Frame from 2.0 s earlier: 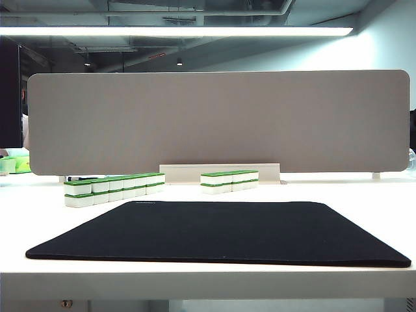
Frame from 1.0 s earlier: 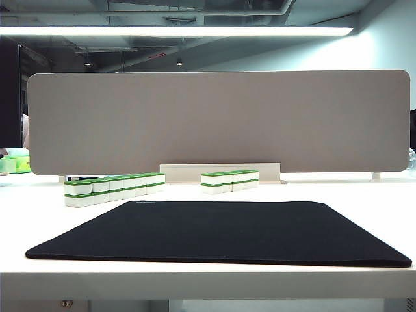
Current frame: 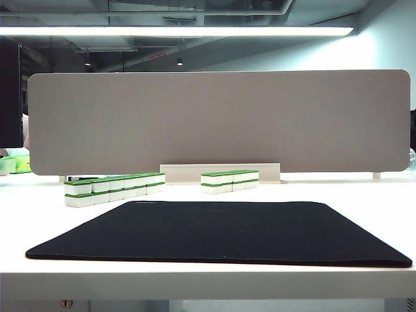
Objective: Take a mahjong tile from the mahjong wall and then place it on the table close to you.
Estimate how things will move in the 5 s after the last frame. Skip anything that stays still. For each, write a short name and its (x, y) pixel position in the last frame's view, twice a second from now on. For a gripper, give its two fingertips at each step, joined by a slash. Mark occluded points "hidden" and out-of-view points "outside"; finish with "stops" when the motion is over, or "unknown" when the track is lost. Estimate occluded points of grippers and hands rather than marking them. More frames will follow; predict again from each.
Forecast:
robot's left gripper: outside outside outside outside outside outside outside outside (10, 53)/(16, 51) (29, 67)/(34, 65) (35, 79)/(41, 78)
robot's right gripper: outside outside outside outside (410, 39)/(410, 39) (381, 35)/(381, 35) stops

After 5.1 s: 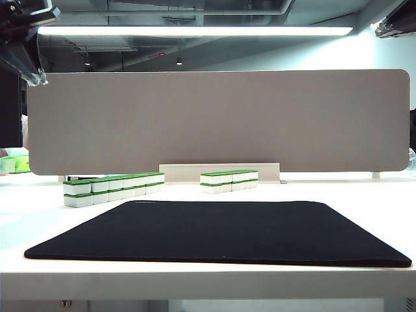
green and white mahjong tile: (77, 188) (77, 188) (77, 188) (77, 188) (77, 188) (77, 188) (77, 188) (77, 188) (77, 188) (76, 188) (98, 164)
green and white mahjong tile: (79, 200) (79, 200) (79, 200) (79, 200) (79, 200) (79, 200) (79, 200) (79, 200) (77, 200) (77, 200) (99, 176)
robot's left gripper: (36, 81)/(42, 80) (45, 93)/(54, 92) (54, 109)/(64, 107) (69, 126)/(79, 126) (59, 149)/(83, 152) (66, 170)/(89, 175) (67, 191)/(90, 197) (66, 199)/(88, 205) (69, 200)/(84, 205) (71, 200)/(82, 203) (89, 171)/(101, 173)

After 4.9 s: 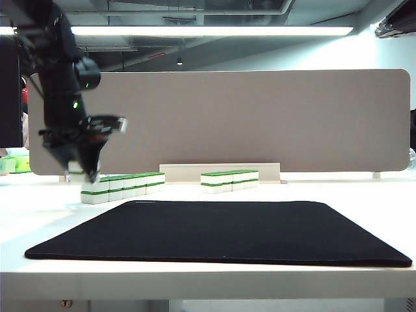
green and white mahjong tile: (83, 166) (163, 153) (250, 166) (264, 194) (261, 201) stops
green and white mahjong tile: (84, 178) (163, 166) (251, 181) (265, 212) (260, 220) stops
robot's left gripper: (78, 179)/(90, 181) (157, 167)/(166, 169) (247, 178)/(255, 184) (257, 215)/(263, 222) (252, 209)/(268, 226) (186, 152)/(204, 161) (115, 140)/(132, 152) (85, 145)/(106, 153) (81, 180)/(102, 189) (88, 193)/(107, 201) (79, 197)/(99, 203)

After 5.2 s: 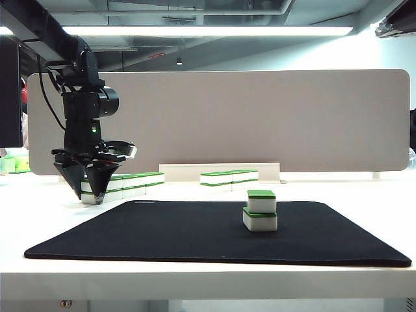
green and white mahjong tile: (94, 185) (95, 186) (101, 179) (137, 151) (192, 143) (209, 143) (215, 139) (196, 138) (190, 153) (209, 171) (220, 190)
green and white mahjong tile: (94, 197) (95, 198) (101, 191) (137, 164) (192, 157) (208, 156) (214, 153) (195, 153) (187, 169) (204, 188) (215, 209)
robot's left gripper: (80, 198)/(97, 203) (82, 199)/(99, 203) (84, 198)/(96, 201) (133, 161)/(145, 161) (195, 160)/(204, 160) (217, 160)/(228, 160) (207, 160)/(220, 161) (185, 148)/(198, 147) (162, 177)/(176, 176) (193, 188)/(201, 191) (207, 210)/(214, 214)

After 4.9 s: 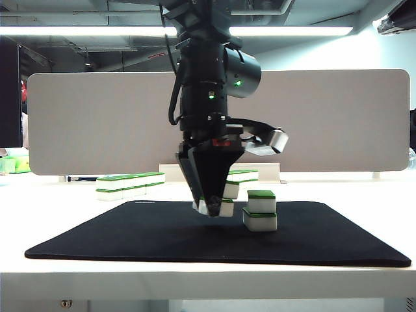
green and white mahjong tile: (220, 189) (222, 198) (221, 199) (218, 203) stops
green and white mahjong tile: (214, 207) (216, 217) (216, 218) (217, 222) stops
robot's left gripper: (204, 208)/(211, 212) (207, 219)/(215, 223) (204, 221)/(213, 226) (189, 224)/(203, 229) (184, 167)/(203, 170) (163, 94)/(163, 94) (144, 79)/(144, 79) (131, 69)/(131, 69) (133, 66)/(133, 66) (113, 15)/(114, 15) (3, 40)/(3, 40)

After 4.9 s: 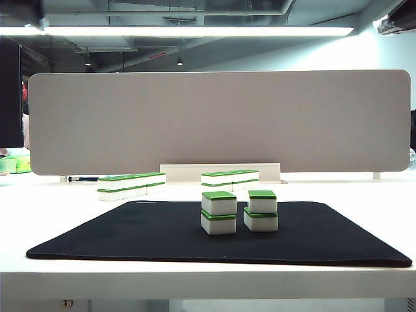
robot's left gripper: (39, 28)/(39, 28) outside outside stops
robot's right gripper: (382, 31)/(382, 31) (382, 31)/(382, 31) (382, 32)/(382, 32) (383, 32)/(383, 32) (382, 32)/(382, 32) (382, 32)/(382, 32) (383, 34)/(383, 34) outside outside outside outside

